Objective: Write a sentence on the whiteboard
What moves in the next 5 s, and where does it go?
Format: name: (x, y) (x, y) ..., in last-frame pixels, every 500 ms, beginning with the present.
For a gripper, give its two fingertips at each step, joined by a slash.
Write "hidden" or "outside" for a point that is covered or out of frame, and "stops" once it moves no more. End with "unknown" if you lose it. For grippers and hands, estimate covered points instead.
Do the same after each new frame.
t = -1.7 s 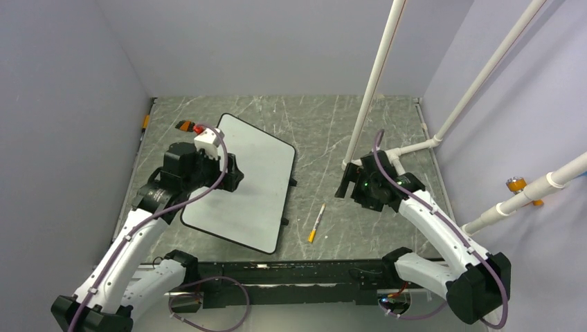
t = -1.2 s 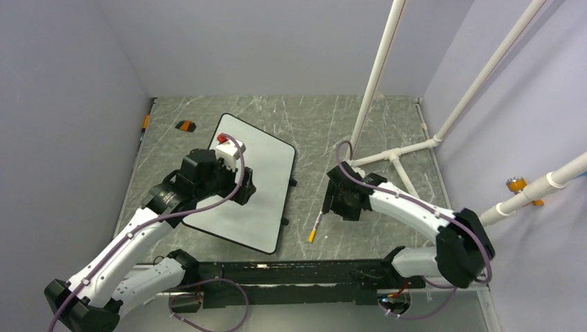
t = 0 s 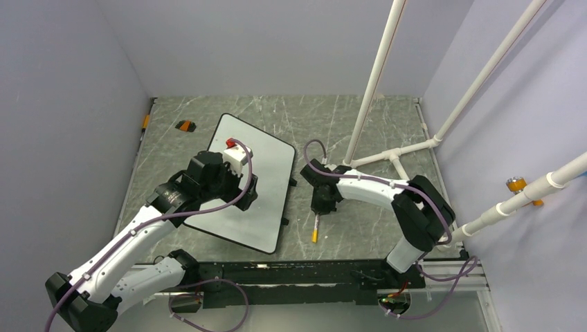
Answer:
white marker: (316, 222) (313, 187) (314, 162) (314, 149) (313, 145) (313, 142) (314, 133) (296, 127) (294, 147) (299, 151) (303, 150)
yellow marker cap: (315, 236) (306, 204) (302, 179) (300, 166) (299, 163) (298, 158) (295, 149) (274, 141) (267, 156) (275, 157) (279, 154)
robot's left gripper: (234, 179)/(256, 194) (247, 172)/(268, 187) (271, 160)/(286, 176) (293, 156)/(302, 172) (302, 159)/(307, 167) (303, 159)/(304, 160) (299, 150)/(299, 151) (276, 141)/(277, 142) (271, 159)/(271, 160) (277, 163)/(277, 164) (282, 156)/(282, 157)
robot's right gripper: (318, 212)/(319, 212) (314, 175)/(315, 175) (320, 152)/(320, 153) (320, 140)/(320, 140) (319, 137)/(319, 138) (320, 136)/(320, 136) (304, 138)/(320, 148) (300, 150)/(320, 140) (307, 154)/(314, 139) (303, 154)/(302, 142) (300, 158)/(300, 150)

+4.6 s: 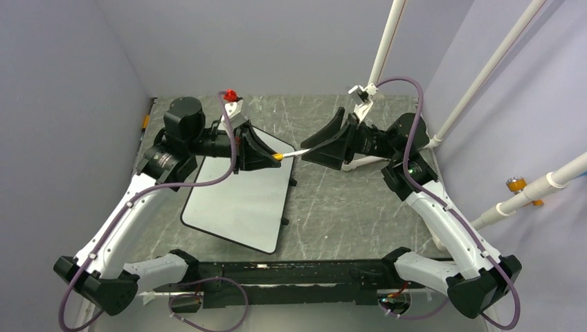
white marker: (301, 152) (304, 150) (304, 153) (303, 153) (303, 153) (302, 153) (301, 154) (301, 157) (302, 160) (309, 156) (318, 150)
robot's right gripper: (302, 154)/(301, 143) (299, 158)/(299, 151) (297, 159)/(298, 153) (293, 159)/(293, 156) (291, 159)/(292, 155) (290, 156)/(291, 153) (289, 155)/(290, 154) (286, 159)/(287, 158) (288, 159)/(289, 158) (289, 159)/(289, 158) (312, 150)/(313, 149)

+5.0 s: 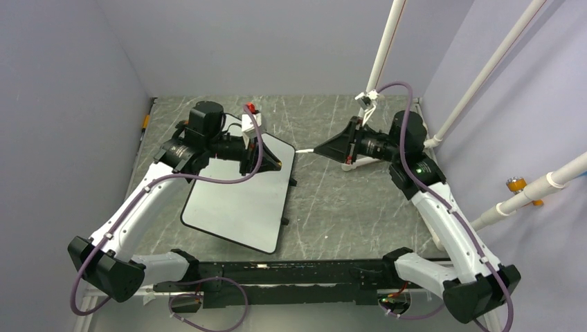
whiteboard: (241, 183) (241, 183) (241, 183) (241, 183) (241, 183) (241, 183) (241, 183) (242, 183) (244, 183) (253, 183) (256, 184)
white marker: (319, 149) (344, 149) (373, 148) (378, 147) (379, 147) (379, 148) (372, 149) (371, 150) (373, 152) (375, 153) (364, 153)
yellow marker cap: (277, 164) hidden hidden hidden (336, 219) stops
robot's left gripper: (280, 164)/(280, 166) (307, 178)/(308, 180) (337, 199)/(338, 200) (336, 197)/(339, 200) (331, 194)/(340, 204) (291, 157)/(307, 168) (210, 133)/(232, 133) (210, 131)/(228, 128) (232, 125)/(246, 123) (273, 121)/(285, 125) (263, 117)/(278, 124)
robot's right gripper: (314, 149)/(315, 148) (338, 146)/(340, 145) (366, 141)/(368, 141) (371, 140)/(374, 140) (372, 141)/(374, 140) (372, 142)/(375, 142) (365, 144)/(367, 143) (363, 145)/(366, 144) (367, 147)/(369, 147) (369, 149)/(372, 148) (364, 152)/(366, 151)

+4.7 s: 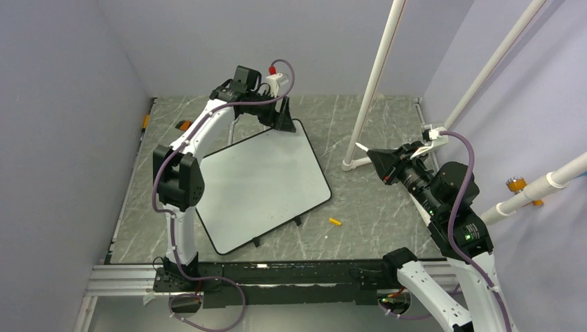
whiteboard: (256, 184) (256, 184) (256, 184) (257, 185) (263, 187) (271, 188) (274, 187) (273, 187) (272, 188) (264, 179) (255, 172)
white marker: (375, 153) (355, 153) (338, 155) (327, 159) (321, 163) (322, 165) (323, 165) (319, 173) (308, 184) (305, 178) (310, 173)
robot's left gripper: (282, 124)/(295, 129) (237, 118)/(254, 124) (226, 143)/(236, 144) (233, 147)/(238, 147) (246, 153)/(246, 153) (258, 152)/(258, 152) (256, 154)/(256, 154) (257, 155)/(257, 155) (256, 156)/(256, 157) (247, 150)/(248, 151) (237, 141)/(239, 143)
robot's right gripper: (369, 149)/(372, 149) (353, 151)/(356, 150) (327, 153)/(329, 152) (314, 159)/(316, 158) (314, 161)/(316, 159) (315, 163)/(317, 162) (316, 162)/(318, 160) (312, 171)/(314, 170) (300, 184)/(302, 182) (297, 170)/(299, 168) (303, 170)/(305, 168)

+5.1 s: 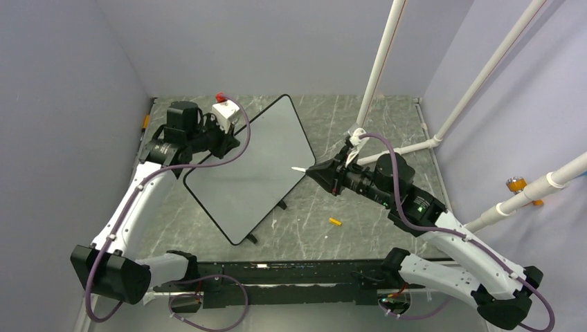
white marker: (313, 172) (316, 178) (315, 182) (314, 187) (305, 192) (276, 199) (248, 198) (230, 197) (211, 195) (210, 194) (217, 203)
robot's left gripper: (234, 139)/(237, 141) (228, 143)/(230, 146) (221, 148)/(223, 150) stops
robot's right gripper: (307, 170)/(309, 168) (310, 176)/(312, 174) (307, 179)/(309, 177) (307, 185)/(309, 183) (299, 190)/(301, 188) (268, 199)/(269, 196) (240, 199)/(241, 196) (212, 198)/(213, 194) (199, 195)/(201, 191) (198, 192)/(200, 188) (209, 202)/(211, 199)

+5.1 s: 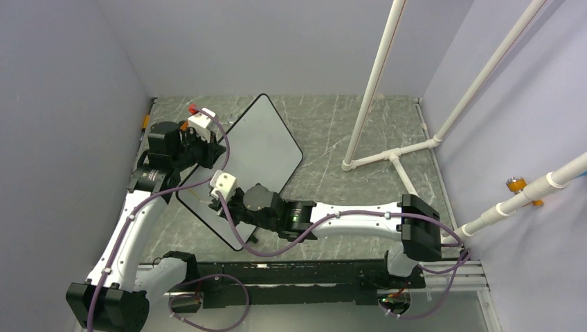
white marker: (219, 205) (213, 199) (209, 195) (209, 193) (209, 191) (212, 193) (216, 196) (220, 199) (224, 193) (246, 188) (244, 191)
robot's right gripper: (210, 204)/(212, 201) (206, 201)/(208, 198) (196, 195)/(198, 192) (196, 195)/(198, 191) (198, 190)/(200, 187) (203, 187)/(205, 184) (214, 194)/(216, 192) (210, 201)/(212, 199) (216, 196)/(218, 193) (244, 188)/(246, 185) (243, 191)/(245, 188)

